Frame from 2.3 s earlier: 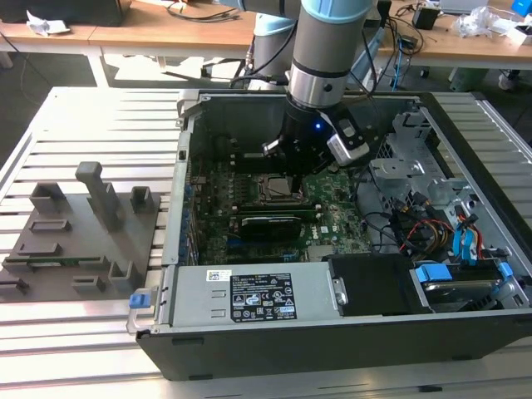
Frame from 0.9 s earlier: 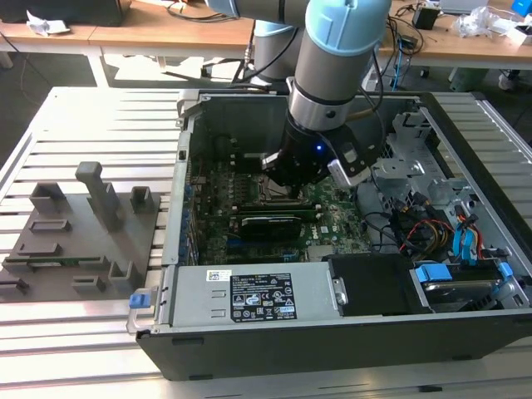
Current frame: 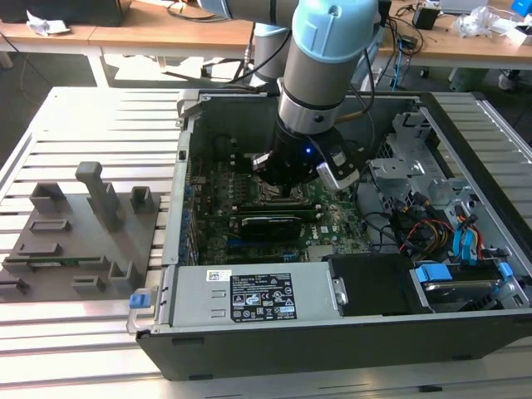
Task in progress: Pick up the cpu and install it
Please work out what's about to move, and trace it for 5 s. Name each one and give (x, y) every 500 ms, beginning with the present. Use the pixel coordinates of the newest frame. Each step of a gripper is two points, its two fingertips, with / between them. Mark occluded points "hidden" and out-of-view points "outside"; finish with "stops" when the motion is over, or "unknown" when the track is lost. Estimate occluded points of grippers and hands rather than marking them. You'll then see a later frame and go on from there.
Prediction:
metal CPU socket lever: (293, 195) (291, 195) (289, 196) (287, 197) (286, 198) (284, 199) (281, 200) stops
gripper: (282, 202)/(281, 202) (278, 206)/(278, 206) (275, 207)/(274, 207) (272, 207)/(272, 207) (269, 208)/(269, 208) (265, 208)/(264, 208) (258, 209)/(258, 209) (254, 209)/(254, 209) stops

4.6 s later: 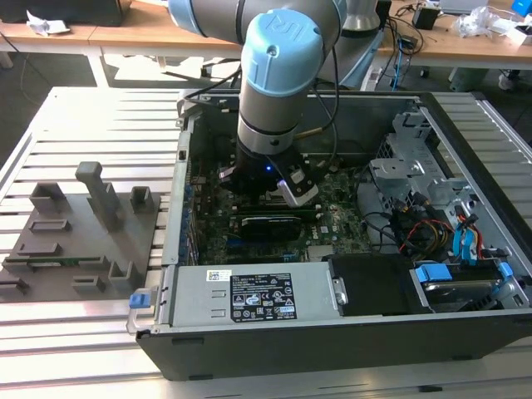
gripper: (252, 207)/(252, 207) (252, 207)/(252, 207) (252, 207)/(252, 207) (252, 207)/(252, 208) (255, 206)/(254, 206) (262, 204)/(262, 204) (271, 205)/(271, 205) (276, 203)/(276, 203) (276, 195)/(276, 195) stops

